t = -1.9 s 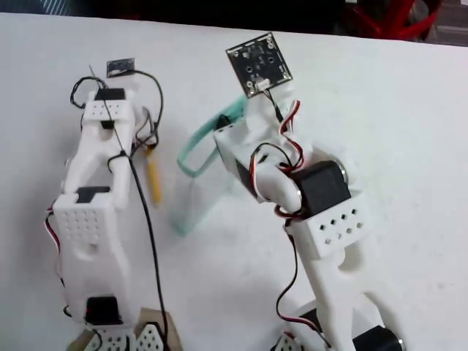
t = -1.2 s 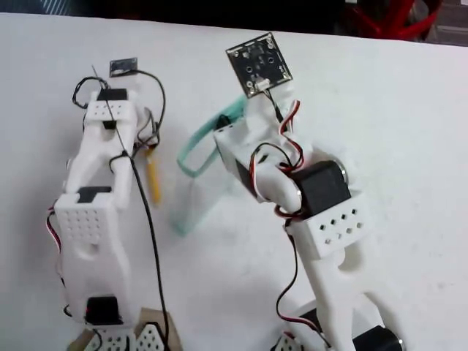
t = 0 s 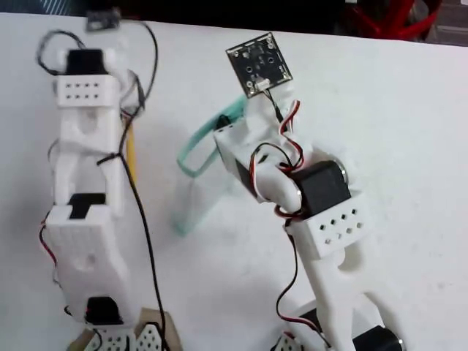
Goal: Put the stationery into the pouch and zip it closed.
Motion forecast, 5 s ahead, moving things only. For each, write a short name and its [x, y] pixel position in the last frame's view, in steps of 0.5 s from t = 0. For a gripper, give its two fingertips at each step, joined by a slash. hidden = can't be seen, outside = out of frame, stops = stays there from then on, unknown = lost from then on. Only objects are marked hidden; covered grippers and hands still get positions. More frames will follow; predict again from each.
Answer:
yellow pen: [130, 137] [127, 83] [104, 96] [83, 116] [68, 159] [98, 155] [157, 120] [207, 97] [210, 123] [207, 144] [209, 154]
left gripper: [124, 117]/[134, 117] [120, 50]/[135, 50] [85, 64]/[108, 66] [54, 86]/[84, 90] [36, 137]/[69, 139] [70, 133]/[100, 135] [137, 93]/[161, 96] [196, 66]/[214, 71] [200, 91]/[220, 97] [184, 112]/[211, 120] [140, 132]/[181, 137]
right gripper: [223, 116]/[234, 116] [223, 116]/[234, 116] [222, 114]/[233, 115] [221, 113]/[233, 114] [221, 113]/[233, 114] [221, 113]/[233, 114] [222, 112]/[233, 114] [224, 111]/[236, 112] [230, 108]/[241, 109] [229, 108]/[240, 109] [222, 108]/[233, 109]

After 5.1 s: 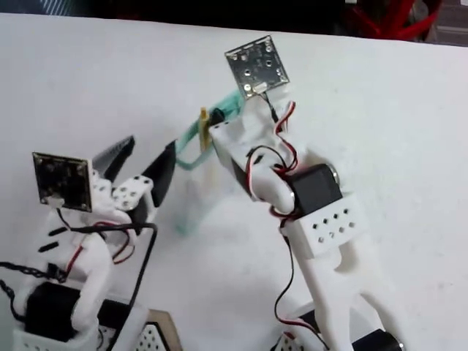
yellow pen: [207, 152] [205, 155] [206, 171] [207, 182] [207, 183] [206, 184] [204, 185] [204, 184] [202, 182] [199, 179] hidden
translucent teal zipper pouch: [214, 163] [211, 165] [209, 166] [210, 165] [211, 165] [209, 166] [208, 167] [206, 167] [204, 164] [202, 158] [213, 141]
left gripper: [133, 135]/[175, 140] [121, 135]/[162, 136] [121, 137]/[162, 137] [125, 137]/[165, 137] [125, 135]/[165, 135] [125, 134]/[165, 135] [125, 134]/[165, 135] [128, 134]/[166, 135] [130, 138]/[169, 141] [125, 158]/[168, 162] [118, 163]/[164, 167]
right gripper: [216, 109]/[228, 110] [219, 114]/[233, 114] [216, 119]/[238, 116] [212, 112]/[252, 104] [205, 111]/[252, 103] [197, 123]/[241, 114] [188, 134]/[230, 126] [184, 140]/[221, 131] [188, 140]/[216, 130] [204, 125]/[218, 118] [209, 112]/[220, 107]

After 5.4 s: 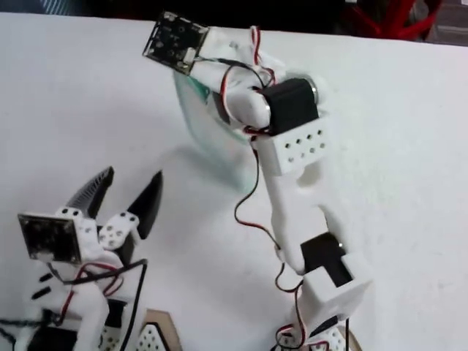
yellow pen: hidden hidden hidden [253, 199] [255, 198] [257, 195] [256, 190] hidden hidden hidden [192, 162]
translucent teal zipper pouch: [221, 127] [215, 147] [219, 169] [226, 192] [226, 207] [222, 210] [221, 203] [219, 195] [217, 188] [209, 176] [190, 159]
left gripper: [112, 167]/[161, 170] [121, 160]/[166, 166] [133, 161]/[175, 173] [163, 170]/[198, 200] [197, 189]/[218, 234] [213, 204]/[221, 247] [208, 208]/[211, 233] [200, 201]/[206, 222] [191, 194]/[201, 211] [179, 185]/[192, 197] [162, 174]/[177, 178]
right gripper: [214, 102]/[222, 98] [201, 131]/[207, 123] [203, 159]/[207, 149] [226, 200]/[229, 190] [238, 228]/[242, 219] [235, 231]/[240, 222] [229, 220]/[234, 211] [216, 206]/[228, 189] [203, 191]/[223, 168] [203, 183]/[231, 151] [235, 189]/[274, 147]

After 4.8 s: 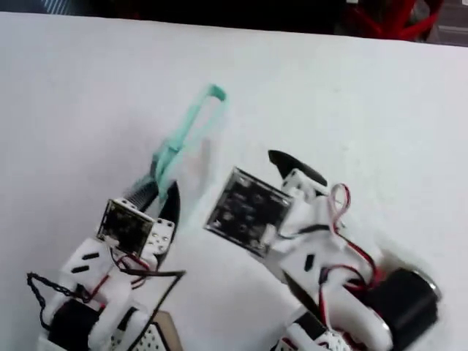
translucent teal zipper pouch: [189, 161] [190, 157] [192, 156] [192, 156] [205, 165] [218, 174] [228, 178] [230, 177] [230, 175] [230, 174] [228, 172]
dark gray pen: [204, 165] [209, 155] [211, 152] [211, 152] hidden hidden hidden hidden hidden hidden hidden
left gripper: [162, 175]/[176, 181] [164, 173]/[178, 175] [165, 170]/[181, 172] [165, 170]/[181, 172] [182, 180]/[196, 184] [200, 189]/[211, 196] [210, 194]/[220, 205] [210, 191]/[221, 202] [208, 185]/[221, 196] [204, 173]/[223, 190] [205, 178]/[219, 189]
right gripper: [231, 194]/[269, 151] [240, 182]/[282, 140] [318, 218]/[339, 204] [313, 175]/[347, 162] [253, 156]/[293, 140] [193, 137]/[239, 119] [206, 179]/[236, 159] [209, 174]/[232, 157] [209, 156]/[228, 145] [208, 146]/[224, 137] [203, 144]/[219, 135]

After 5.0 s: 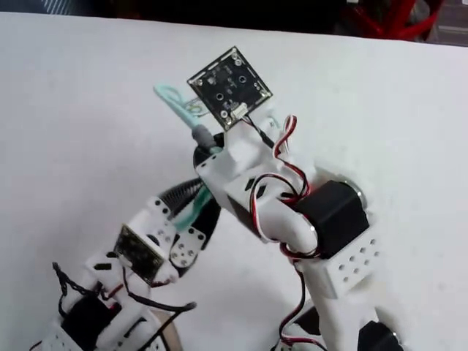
translucent teal zipper pouch: [228, 172] [223, 162] [223, 160] [224, 160] [224, 159] [225, 157] [226, 157] [224, 154] [222, 153] [211, 157] [208, 155]
left gripper: [205, 178]/[219, 189] [199, 172]/[212, 177] [199, 171]/[211, 176] [199, 171]/[212, 175] [200, 170]/[212, 174] [201, 169]/[214, 173] [203, 170]/[215, 174] [199, 167]/[211, 171] [196, 166]/[209, 170] [187, 165]/[200, 168] [182, 161]/[195, 164]
right gripper: [203, 144]/[219, 135] [218, 127]/[234, 118] [223, 118]/[239, 112] [247, 100]/[264, 96] [262, 84]/[279, 83] [268, 68]/[287, 67] [270, 66]/[288, 66] [276, 63]/[307, 60] [286, 67]/[325, 64] [327, 94]/[372, 90] [325, 126]/[372, 121]

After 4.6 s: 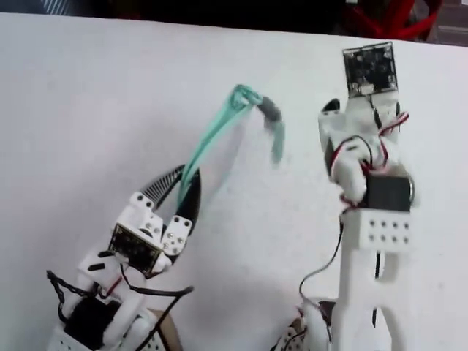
yellow pen: hidden hidden [199, 164] [190, 155] hidden hidden hidden [244, 155] stops
translucent teal zipper pouch: [209, 157] [207, 154] [203, 150] [181, 129] [153, 81] [215, 107] [238, 150] [238, 173] stops
dark gray pen: [229, 158] [228, 152] [224, 146] [209, 137] hidden hidden hidden [228, 152] stops
left gripper: [185, 165]/[198, 167] [182, 160]/[195, 163] [175, 153]/[188, 155] [153, 124]/[166, 126] [142, 65]/[154, 67] [220, 83]/[230, 91] [251, 129]/[267, 139] [247, 129]/[263, 133] [203, 130]/[221, 132] [158, 132]/[180, 131] [144, 139]/[168, 136]
right gripper: [336, 99]/[381, 95] [323, 132]/[369, 128] [311, 160]/[358, 155] [306, 167]/[349, 162] [307, 168]/[349, 164] [311, 166]/[354, 162] stops

